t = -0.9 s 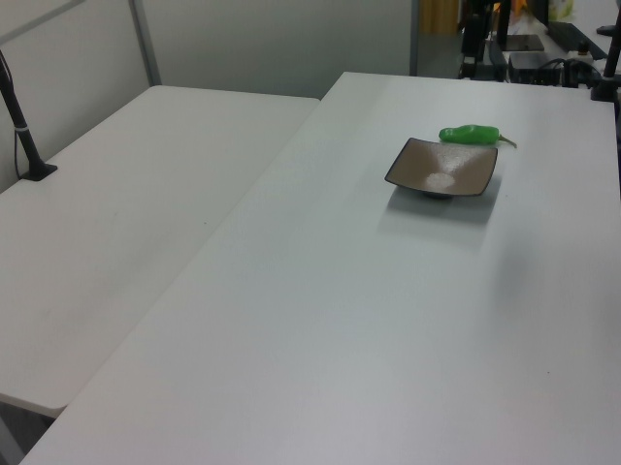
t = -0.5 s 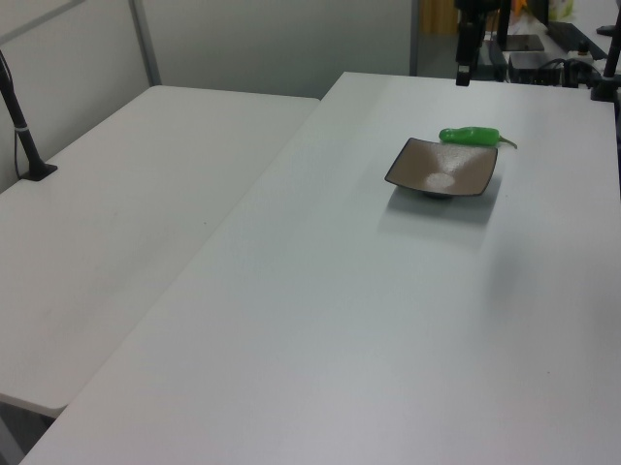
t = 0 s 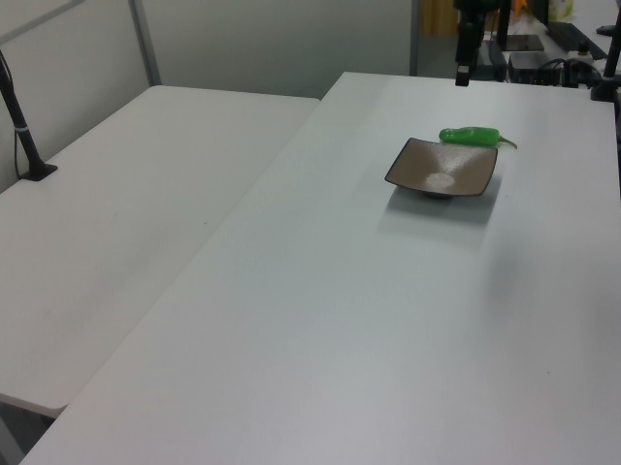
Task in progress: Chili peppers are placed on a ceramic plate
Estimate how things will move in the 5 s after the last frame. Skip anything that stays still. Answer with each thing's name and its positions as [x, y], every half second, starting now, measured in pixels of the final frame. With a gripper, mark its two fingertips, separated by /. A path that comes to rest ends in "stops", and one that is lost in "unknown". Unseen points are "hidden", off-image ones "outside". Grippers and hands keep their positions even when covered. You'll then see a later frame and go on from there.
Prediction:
green chili pepper: [473, 137] [473, 137] [473, 137] [473, 137] [473, 137] [473, 137] [473, 137] [473, 136] [472, 128] [472, 91] [460, 78]
robot gripper: [462, 84]/[473, 68] [472, 71]/[482, 56] [482, 65]/[491, 51] [487, 72]/[495, 60] [482, 91]/[490, 78] [475, 119]/[484, 103] [472, 138]/[482, 121] [473, 143]/[479, 130] [473, 137]/[477, 127] [474, 99]/[478, 90] [464, 87]/[468, 77]

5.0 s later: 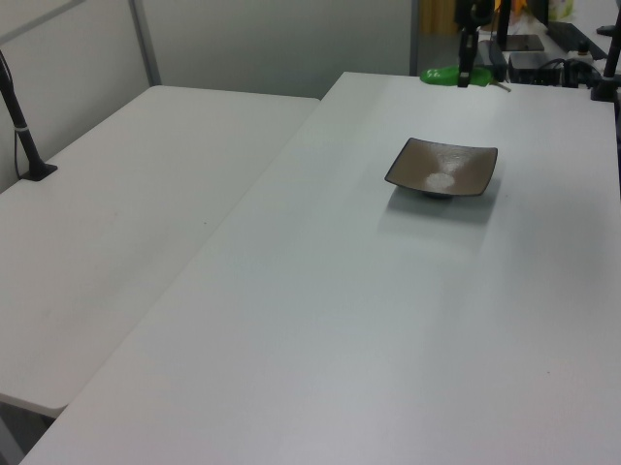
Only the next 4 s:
green chili pepper: [459, 77] [440, 93] [441, 121] [440, 141] [440, 154] [441, 163] stops
robot gripper: [463, 86]/[467, 76] [443, 104]/[447, 92] [444, 130]/[448, 120] [441, 151]/[446, 139] [441, 164]/[446, 152] [441, 172]/[446, 161] [437, 171]/[446, 150] [437, 117]/[450, 100] [458, 85]/[469, 68]

